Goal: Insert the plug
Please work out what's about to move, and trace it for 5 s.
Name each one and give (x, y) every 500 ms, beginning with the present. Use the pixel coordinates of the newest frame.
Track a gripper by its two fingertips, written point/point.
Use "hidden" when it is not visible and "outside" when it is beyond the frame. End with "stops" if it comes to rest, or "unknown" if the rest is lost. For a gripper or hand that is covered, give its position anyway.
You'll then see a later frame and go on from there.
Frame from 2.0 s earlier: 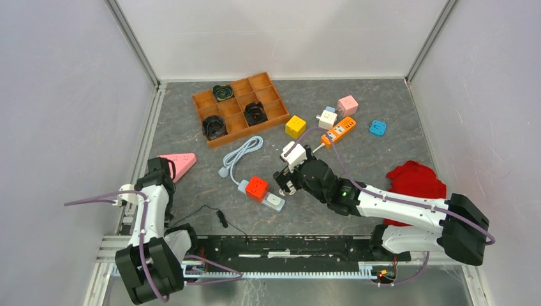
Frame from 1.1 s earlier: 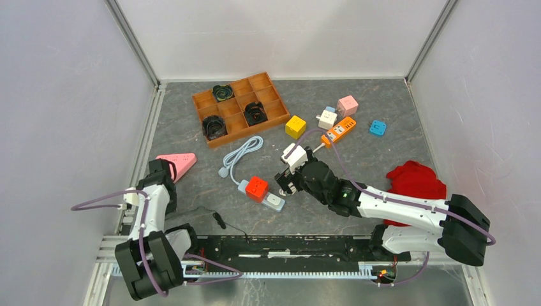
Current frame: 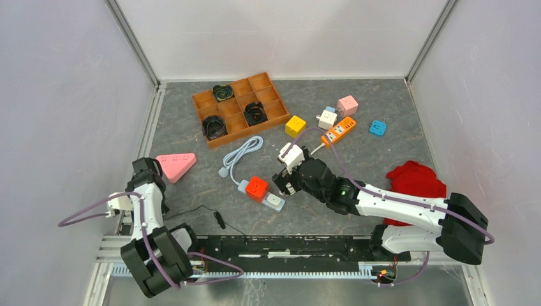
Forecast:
black plug adapter: hidden hidden hidden hidden hidden (227, 150) (239, 148) (244, 147) (244, 147) (256, 132) (279, 137)
robot's left gripper: (155, 216)/(151, 199) (162, 218)/(159, 206) (161, 211)/(158, 202) (168, 188)/(168, 179) (190, 139)/(195, 132) (227, 139)/(234, 139) (237, 145)/(244, 149) (240, 147)/(247, 153) (240, 149)/(247, 154) (224, 142)/(244, 149) (228, 145)/(247, 143)
robot's right gripper: (276, 180)/(293, 161) (275, 180)/(293, 162) (275, 180)/(293, 162) (273, 179)/(292, 161) (272, 157)/(293, 143) (268, 132)/(285, 121) (243, 134)/(254, 126) (239, 146)/(248, 140) (240, 150)/(241, 149) (252, 134)/(255, 131) (282, 123)/(286, 119)

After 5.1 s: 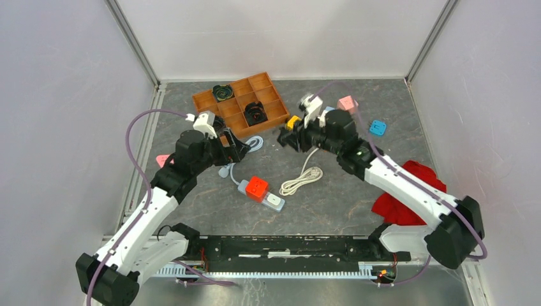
black plug adapter: (283, 139) (274, 160) (262, 171) (257, 176) (256, 177) stops
robot's left gripper: (230, 149)/(249, 146) (231, 173)/(240, 164) (236, 174)/(242, 167) stops
robot's right gripper: (282, 137)/(286, 133) (270, 170)/(273, 165) (258, 176)/(261, 171) (255, 178)/(258, 173) (255, 181)/(257, 176) (254, 180)/(257, 175) (253, 183)/(256, 178) stops

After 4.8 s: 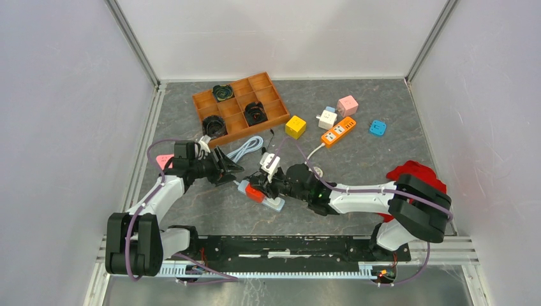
pink triangular power strip: (176, 165) (176, 165) (176, 165) (176, 165) (176, 165) (177, 165) (184, 167) (186, 168) (190, 169) stops
robot's left gripper: (236, 177)/(243, 169) (233, 177)/(243, 166) (219, 172)/(234, 160) (179, 163)/(194, 147) (164, 152)/(176, 137) (164, 155)/(177, 142) (175, 152)/(190, 139) (167, 156)/(183, 144) (180, 158)/(193, 147) (180, 149)/(196, 136) (205, 138)/(225, 130)
robot's right gripper: (254, 187)/(257, 182) (253, 186)/(256, 179) (257, 190)/(269, 168) (272, 187)/(287, 166) (280, 186)/(297, 167) (285, 184)/(303, 166) (285, 186)/(302, 167) (285, 186)/(302, 168) (287, 185)/(306, 167) (289, 183)/(309, 167) (300, 156)/(322, 146)

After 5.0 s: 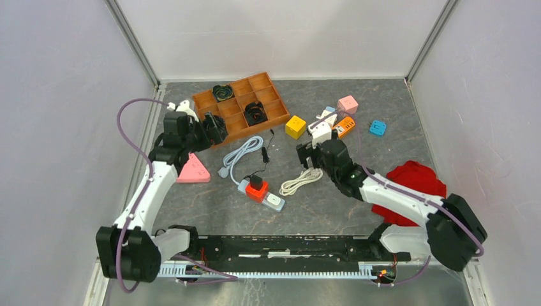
yellow cube adapter: (295, 127) (295, 127) (295, 127) (288, 133) (277, 142) (267, 152) (264, 156) (263, 158) (263, 163) stops
robot's left gripper: (206, 140)/(225, 132) (204, 153)/(223, 146) (206, 154)/(225, 147) (206, 154)/(225, 147) (213, 152)/(231, 147) (234, 151)/(247, 148) (234, 140)/(247, 157) (247, 147)/(253, 174) (258, 154)/(258, 181) (268, 158)/(265, 184) (266, 159)/(265, 177)
robot's right gripper: (301, 153)/(322, 143) (296, 130)/(315, 118) (293, 130)/(306, 115) (294, 133)/(302, 122) (291, 133)/(298, 121) (270, 158)/(272, 142) (268, 160)/(271, 147) (268, 162)/(271, 151) (268, 165)/(272, 156) (267, 167)/(271, 159) (267, 168)/(270, 160)

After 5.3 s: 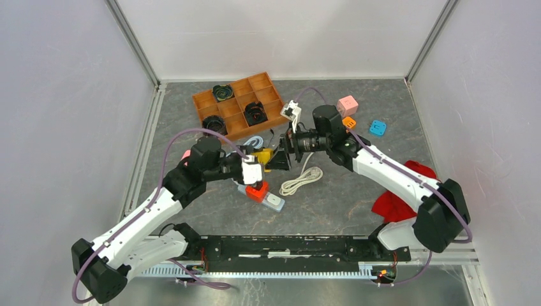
yellow cube adapter: (263, 159) (253, 141) (229, 124) hidden hidden hidden hidden (190, 153) stops
robot's left gripper: (263, 151)/(265, 170) (245, 135)/(258, 147) (220, 122)/(238, 124) (188, 136)/(203, 128) (178, 149)/(192, 139) (177, 159)/(190, 148) (180, 153)/(192, 143) stops
robot's right gripper: (266, 166)/(274, 153) (290, 145)/(306, 135) (294, 144)/(310, 134) (296, 148)/(313, 138) (297, 154)/(313, 143) stops

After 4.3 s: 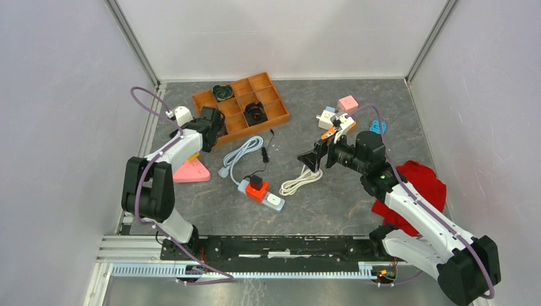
robot's left gripper: (180, 151)/(191, 141) (180, 151)/(191, 141) (180, 148)/(191, 139) (179, 148)/(191, 139) (179, 150)/(191, 141) (179, 151)/(191, 142) (178, 152)/(189, 142) (179, 156)/(190, 146) (179, 154)/(190, 145) (184, 159)/(202, 146) (189, 138)/(210, 127)
robot's right gripper: (298, 156)/(314, 145) (299, 156)/(314, 144) (300, 157)/(315, 145) (300, 158)/(316, 146) (300, 158)/(316, 146) (301, 157)/(317, 145) (302, 158)/(318, 145) (302, 158)/(318, 145) (303, 158)/(320, 145) (305, 155)/(323, 144) (319, 150)/(341, 146)

